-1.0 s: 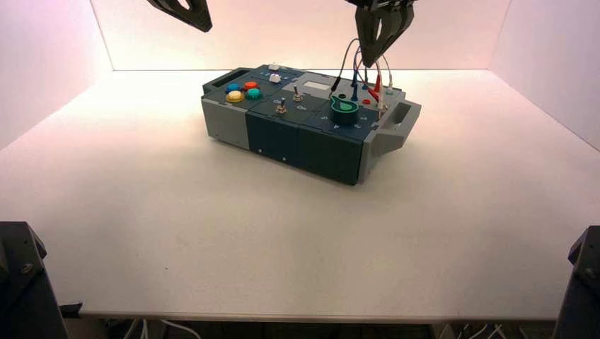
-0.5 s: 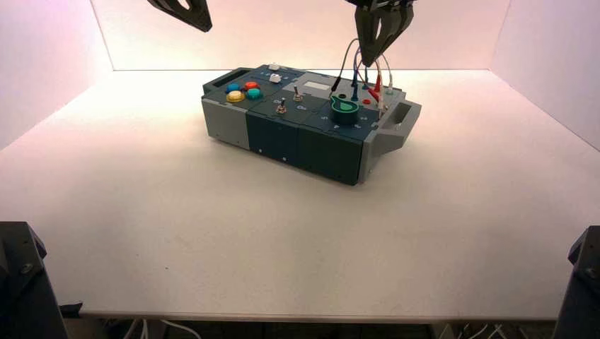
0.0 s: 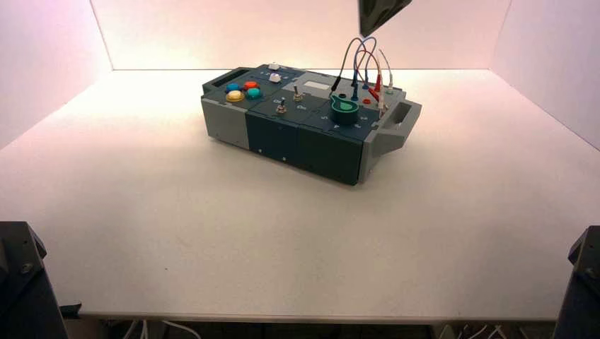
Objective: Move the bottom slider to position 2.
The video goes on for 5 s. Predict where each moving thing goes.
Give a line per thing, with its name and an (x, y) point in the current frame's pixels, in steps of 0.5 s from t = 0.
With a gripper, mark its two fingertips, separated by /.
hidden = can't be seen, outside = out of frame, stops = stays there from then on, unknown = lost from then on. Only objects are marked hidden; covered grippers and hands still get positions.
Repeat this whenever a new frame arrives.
white slider knob: (275, 78) (275, 78) (275, 78) (275, 78) (275, 78) (275, 78) (275, 78) (272, 77) (269, 76) (266, 75) (263, 75)
robot's left gripper: outside outside (221, 9)/(221, 9) (264, 21)/(264, 21) (275, 38)/(275, 38) (278, 55)/(279, 55) (282, 65)/(283, 65) (286, 66)/(286, 66) (283, 66)/(283, 66) (280, 67)/(280, 67) (276, 68)/(276, 68)
robot's right gripper: (362, 29)/(362, 29) (386, 11)/(386, 11) outside (433, 15)/(434, 15) (415, 10)/(416, 10) (405, 17)/(406, 17) stops

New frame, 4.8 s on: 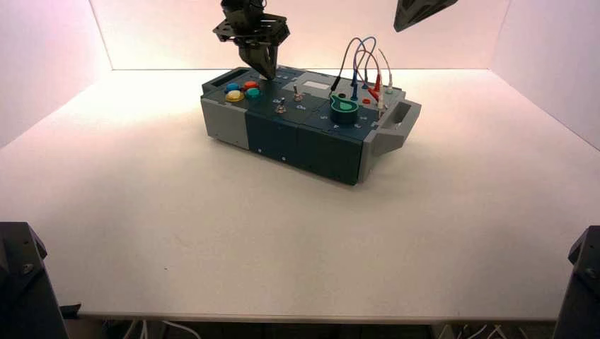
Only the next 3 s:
robot's left gripper: (277, 68)/(277, 68) (275, 65)/(275, 65) (275, 61)/(275, 61) (275, 42)/(275, 42) (272, 47)/(272, 47) (268, 47)/(268, 47) (252, 49)/(252, 49)
robot's right gripper: (402, 18)/(402, 18) (401, 21)/(401, 21) (400, 24)/(401, 24) (400, 25)/(400, 25) (403, 27)/(403, 27) (414, 24)/(414, 24) (423, 34)/(423, 34)

